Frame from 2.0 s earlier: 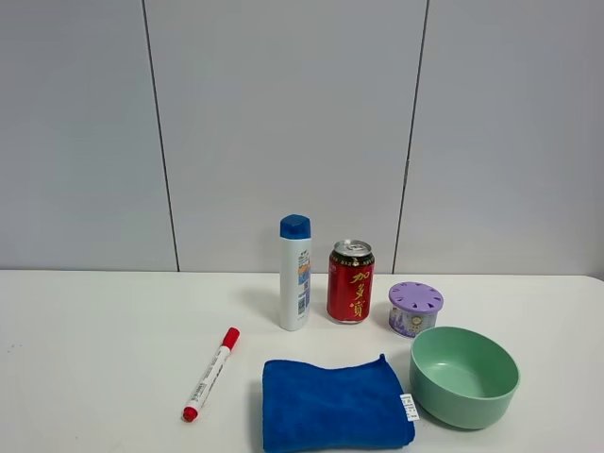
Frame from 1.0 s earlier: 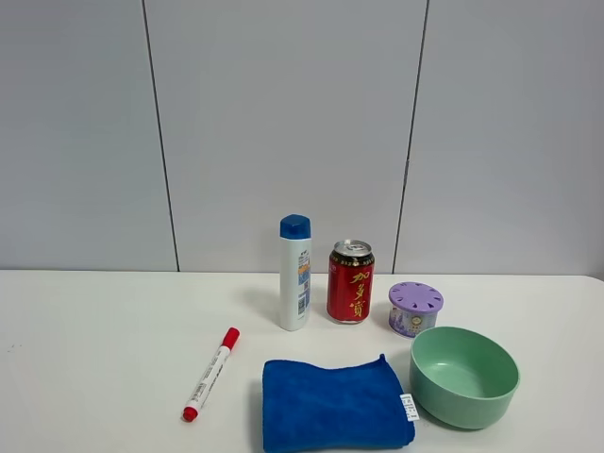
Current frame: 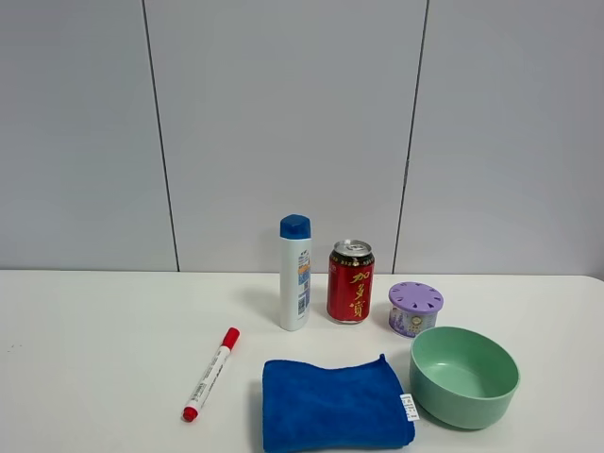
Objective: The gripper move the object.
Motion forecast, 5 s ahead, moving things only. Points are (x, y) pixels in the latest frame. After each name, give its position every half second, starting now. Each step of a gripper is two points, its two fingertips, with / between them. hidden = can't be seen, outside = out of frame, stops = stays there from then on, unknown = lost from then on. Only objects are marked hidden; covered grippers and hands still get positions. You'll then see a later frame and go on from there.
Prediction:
blue folded towel: (338, 405) (338, 405) (338, 405) (338, 405) (338, 405) (338, 405) (338, 405) (338, 404) (338, 404) (337, 400) (336, 368)
black robot gripper: outside outside outside outside outside outside (324, 355)/(319, 341) (329, 394)/(325, 358) (335, 434)/(331, 375) (335, 434)/(333, 392) (330, 385)/(331, 372)

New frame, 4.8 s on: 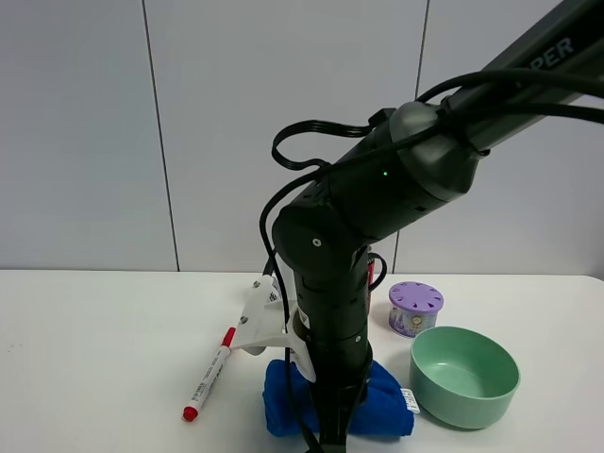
blue folded towel: (338, 397) (334, 324) (409, 259) (545, 227) (584, 244) (579, 275) (561, 274) (520, 289) (507, 308) (495, 313) (489, 315)
black robot gripper: (334, 418)/(333, 403) (324, 335)/(328, 325) (390, 260)/(405, 253) (520, 221)/(544, 215) (561, 237)/(583, 233) (561, 269)/(579, 265) (545, 267)/(562, 265) (505, 277)/(523, 279) (489, 294)/(511, 299) (486, 283)/(532, 289) (524, 210)/(558, 214)

